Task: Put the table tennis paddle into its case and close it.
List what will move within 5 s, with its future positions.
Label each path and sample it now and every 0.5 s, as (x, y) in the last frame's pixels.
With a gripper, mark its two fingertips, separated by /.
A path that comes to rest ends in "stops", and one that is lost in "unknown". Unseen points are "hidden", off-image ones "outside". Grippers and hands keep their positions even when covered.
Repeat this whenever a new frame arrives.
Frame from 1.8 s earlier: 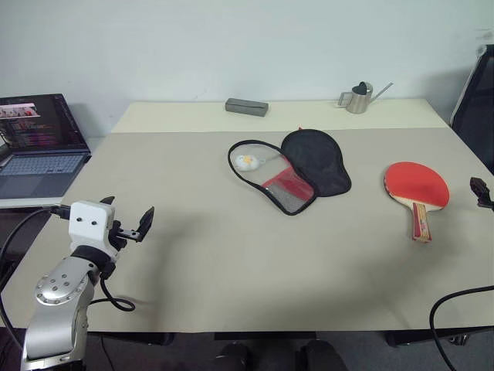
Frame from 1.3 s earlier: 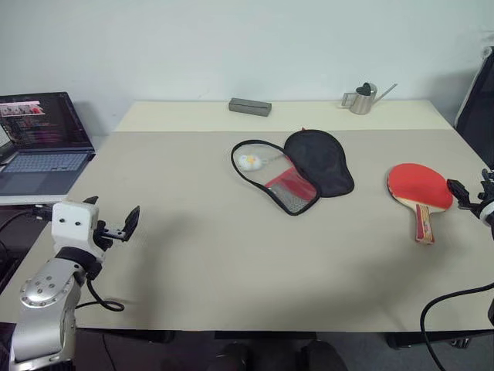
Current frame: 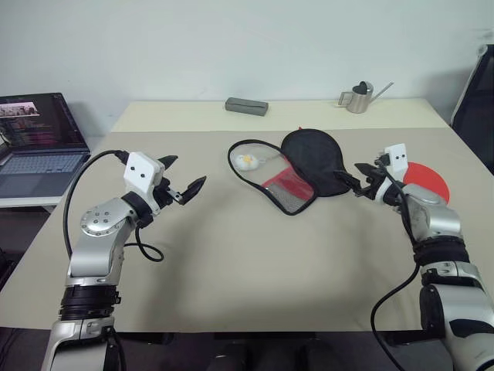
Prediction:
red table tennis paddle: (418, 194) (415, 192) (411, 191) (410, 191) (408, 190) stops
red and black paddle case: (293, 169) (290, 169) (287, 169) (284, 169) (280, 169) (277, 171) stops
left gripper: (178, 156)/(206, 176) (203, 157)/(223, 183) (208, 153)/(227, 180) (202, 160)/(220, 187) (195, 167)/(213, 194) (195, 166)/(213, 193) (196, 166)/(214, 193) (198, 165)/(216, 192) (207, 165)/(224, 193) (227, 165)/(240, 195) (235, 165)/(247, 196)
right gripper: (333, 172)/(354, 164) (327, 179)/(348, 172) (330, 183)/(345, 177) (332, 185)/(340, 181) (331, 187)/(334, 184) (325, 191)/(328, 188) (323, 194)/(326, 191) (323, 191)/(335, 183) (328, 178)/(355, 169) (370, 197)/(402, 191) (386, 206)/(422, 202)

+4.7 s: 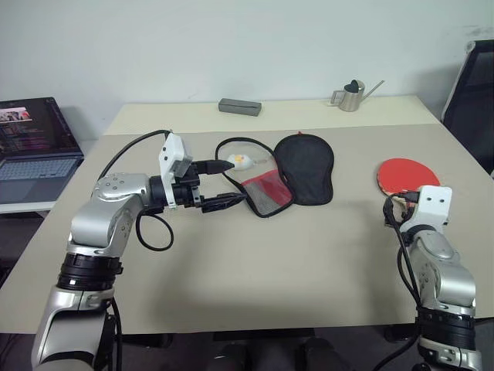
red table tennis paddle: (408, 190) (404, 189) (400, 189) (394, 175) (370, 157) (328, 158) (299, 160) (295, 158) (295, 159) stops
red and black paddle case: (277, 173) (273, 173) (273, 173) (273, 173) (272, 173) (269, 173) stops
white duck keychain: (240, 162) (237, 163) (237, 163) (237, 163) (236, 163) (232, 163) stops
left gripper: (235, 165)/(247, 196) (235, 165)/(247, 196) (232, 168)/(244, 197) (217, 163)/(231, 191) (205, 162)/(222, 189) stops
right gripper: (387, 204)/(421, 199) (385, 207)/(423, 204) (397, 207)/(410, 205) (392, 195)/(405, 193) (370, 178)/(383, 176) (328, 178)/(340, 176) (298, 178)/(310, 176) (295, 176)/(306, 174) (294, 176)/(305, 174) (295, 179)/(306, 176) (292, 178)/(309, 175)

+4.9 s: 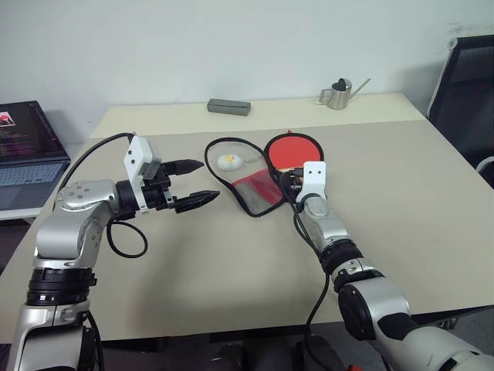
red table tennis paddle: (296, 162) (294, 162) (294, 162) (300, 163) (303, 163) stops
red and black paddle case: (267, 172) (266, 172) (266, 172) (271, 172) (275, 172) (277, 171) (278, 170) (280, 167) (298, 157) (310, 165) (304, 165)
white duck keychain: (230, 162) (228, 162) (228, 162) (234, 162) (238, 160) stops
left gripper: (205, 164)/(220, 192) (206, 165)/(222, 193) (205, 167)/(222, 194) (193, 174)/(212, 195) (200, 176)/(218, 194) (210, 177)/(229, 194) (221, 168)/(240, 185) (238, 164)/(257, 182) (267, 150)/(286, 169) (299, 165)/(317, 183) (273, 143)/(286, 166)
right gripper: (294, 179)/(306, 176) (288, 176)/(319, 171) (303, 169)/(332, 159) (308, 168)/(333, 154) (332, 185)/(352, 164) (340, 187)/(359, 165) (345, 186)/(366, 163) (349, 187)/(371, 165) (354, 194)/(380, 172) (363, 200)/(391, 179) (335, 172)/(360, 159)

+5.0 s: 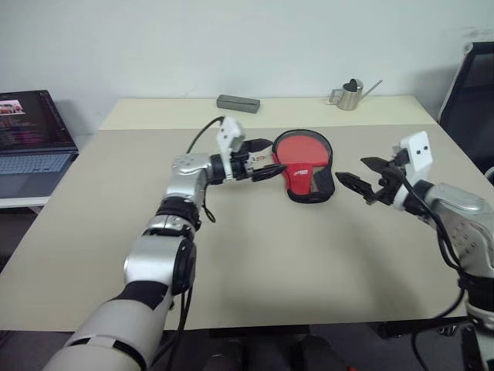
red table tennis paddle: (304, 162) (304, 162) (298, 162) (291, 162) (289, 162) (289, 162) (290, 163) stops
red and black paddle case: (304, 165) (304, 165) (298, 164) (291, 164) (289, 164) (289, 164) (290, 165) (292, 168) stops
white duck keychain: (239, 159) (239, 159) (232, 160) (227, 161) stops
left gripper: (273, 143)/(286, 166) (239, 145)/(257, 169) (239, 141)/(258, 165) (239, 142)/(259, 165) (238, 143)/(257, 166) (232, 146)/(250, 170) (226, 167)/(241, 191) (226, 180)/(238, 206) (227, 181)/(241, 207) stops
right gripper: (335, 172)/(360, 159) (319, 166)/(345, 155) (311, 171)/(331, 160) (302, 173)/(319, 162) (298, 174)/(312, 164) (297, 176)/(306, 168) (300, 178)/(304, 173) (303, 182)/(307, 177) (305, 182)/(311, 176) (304, 180)/(316, 172) (300, 179)/(314, 171)

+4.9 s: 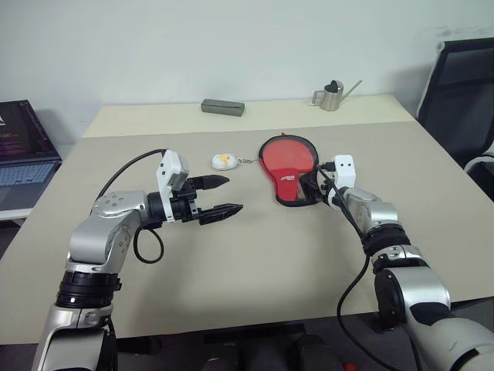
red table tennis paddle: (289, 166) (288, 167) (286, 167) (286, 169) (295, 182) (305, 205) (312, 228) (314, 241) (315, 246) (314, 247) (311, 245)
red and black paddle case: (290, 169) (289, 170) (287, 170) (287, 172) (297, 185) (307, 211) (314, 235) (317, 249) (318, 254) (316, 255) (313, 253)
white duck keychain: (225, 162) (224, 162) (223, 162) (223, 162) (233, 160) (251, 163) (264, 177) (263, 187) stops
left gripper: (229, 179)/(243, 206) (228, 189)/(241, 216) (228, 199)/(238, 226) (225, 208)/(234, 236) (222, 217)/(225, 250) (226, 231)/(224, 269) (233, 245)/(228, 288) (238, 252)/(230, 295) stops
right gripper: (300, 179)/(315, 170) (298, 181)/(309, 174) (296, 184)/(302, 178) (296, 187)/(300, 183) (308, 203)/(311, 199) (321, 235)/(323, 230) (330, 264)/(333, 259) (334, 281)/(336, 276) (335, 287)/(338, 281) (333, 283)/(342, 279) (335, 269)/(358, 259)

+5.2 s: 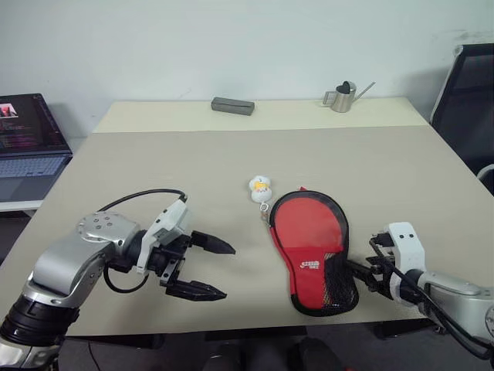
white duck keychain: (260, 189) (260, 189) (260, 189) (260, 189) (259, 189) (259, 189) (259, 189) (257, 192) (255, 199) (257, 190) (267, 185)
left gripper: (235, 252)/(227, 295) (235, 254)/(227, 297) (235, 215)/(240, 250) (230, 186)/(248, 211) (235, 176)/(255, 196) (248, 175)/(267, 191) (254, 182)/(270, 199) (254, 185)/(263, 197) (251, 191)/(261, 205) (253, 183)/(262, 196) (263, 179)/(271, 192)
right gripper: (340, 259)/(370, 242) (320, 245)/(348, 233) (299, 214)/(323, 199) (290, 220)/(314, 206) (282, 222)/(304, 206) (273, 220)/(296, 206) (273, 219)/(297, 206) (279, 223)/(303, 209) (278, 226)/(302, 211) (275, 227)/(299, 213) (268, 230)/(293, 216)

